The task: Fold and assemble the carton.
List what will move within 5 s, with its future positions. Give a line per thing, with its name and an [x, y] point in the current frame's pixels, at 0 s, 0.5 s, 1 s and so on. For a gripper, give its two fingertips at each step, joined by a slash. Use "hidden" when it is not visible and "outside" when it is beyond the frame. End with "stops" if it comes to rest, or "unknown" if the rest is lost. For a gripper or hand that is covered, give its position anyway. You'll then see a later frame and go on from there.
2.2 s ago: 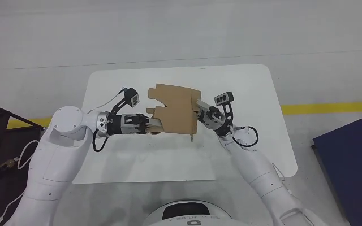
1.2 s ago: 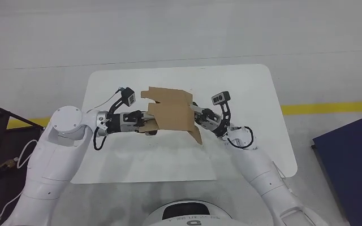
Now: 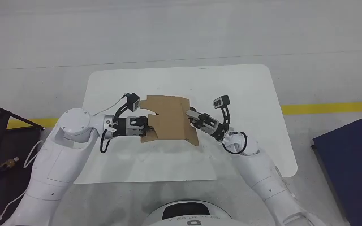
brown cardboard carton: [169, 119] [167, 122] [167, 124] [168, 124] [168, 124] [168, 126] [169, 129] [171, 130] [174, 127] [179, 120] [184, 117]
left gripper: [162, 121]/[160, 131] [161, 123]/[159, 132] [161, 125]/[159, 133] [163, 125]/[161, 132] [162, 124]/[160, 131] [162, 123]/[160, 130] [163, 123]/[160, 131] [163, 125]/[161, 132] [160, 120]/[158, 132] [149, 113]/[150, 132] [146, 112]/[150, 133]
right gripper: [186, 111]/[186, 111] [189, 112]/[187, 116] [218, 102]/[195, 109] [211, 101]/[186, 111] [207, 113]/[185, 115] [206, 124]/[186, 124] [199, 128]/[183, 130] [184, 128]/[182, 132] [183, 123]/[183, 128] [188, 114]/[187, 119] [193, 109]/[191, 114]

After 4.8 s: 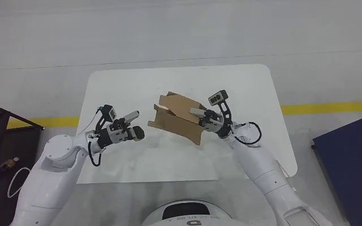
brown cardboard carton: [180, 116] [189, 117] [198, 118] [199, 120] [200, 118] [204, 118] [206, 119] [207, 120] [205, 120] stops
left gripper: [139, 112]/[144, 134] [157, 111]/[159, 132] [177, 110]/[174, 131] [186, 111]/[180, 132] [185, 110]/[180, 131] [179, 105]/[177, 127] [188, 100]/[185, 123] [195, 103]/[188, 125] [187, 107]/[180, 127] [179, 111]/[171, 129] [183, 111]/[173, 129]
right gripper: [189, 110]/[188, 115] [197, 107]/[195, 113] [206, 107]/[203, 113] [207, 110]/[204, 115] [207, 109]/[204, 114] [211, 108]/[208, 113] [214, 108]/[211, 113] [214, 108]/[210, 114] stops

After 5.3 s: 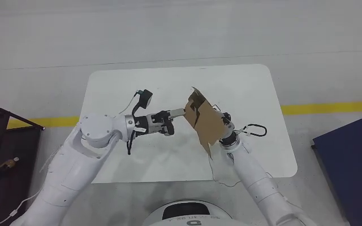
left gripper: [186, 111]/[174, 129] [189, 105]/[179, 125] [189, 103]/[179, 124] [188, 102]/[178, 123] [180, 99]/[173, 121] [185, 101]/[175, 121] [181, 96]/[173, 117] [186, 103]/[173, 121] [188, 106]/[174, 123] [187, 105]/[174, 122] [186, 101]/[173, 119]

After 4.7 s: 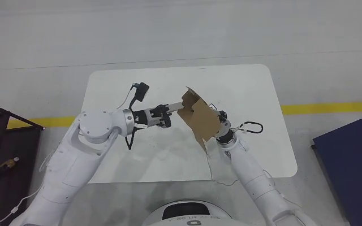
left gripper: [184, 105]/[171, 122] [187, 98]/[174, 116] [193, 100]/[176, 115] [194, 102]/[177, 113] [195, 102]/[179, 113] [197, 101]/[180, 112] [199, 101]/[182, 111] [200, 105]/[183, 114] [203, 107]/[186, 115] [199, 100]/[183, 111] [164, 69]/[171, 101]

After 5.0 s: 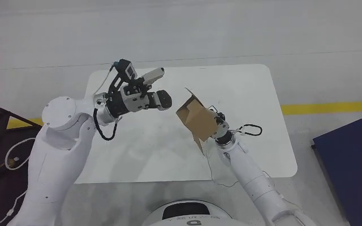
left gripper: [164, 69]/[171, 101] [142, 54]/[170, 95] [168, 61]/[183, 104] [187, 74]/[192, 103] [190, 80]/[194, 102] [186, 77]/[189, 111] [186, 75]/[187, 117] [188, 81]/[188, 115] [189, 89]/[189, 111] [184, 96]/[183, 117] [177, 97]/[177, 123]

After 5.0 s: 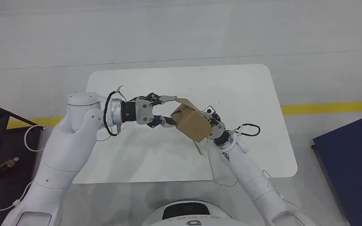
left gripper: [177, 97]/[177, 123] [178, 101]/[177, 127] [178, 105]/[176, 131] [181, 108]/[178, 135] [185, 111]/[180, 139] [187, 113]/[182, 140] [173, 99]/[173, 134] [139, 83]/[151, 122] [109, 78]/[131, 113] [98, 78]/[123, 111] [98, 78]/[123, 111]
right gripper: [200, 111]/[198, 115] [199, 110]/[198, 114] [199, 109]/[197, 114] [199, 109]/[197, 114] [198, 110]/[196, 115] [198, 110]/[196, 115] [199, 109]/[198, 114] [195, 108]/[193, 113] [189, 113]/[189, 117] [188, 118]/[190, 120] [173, 109]/[189, 113]

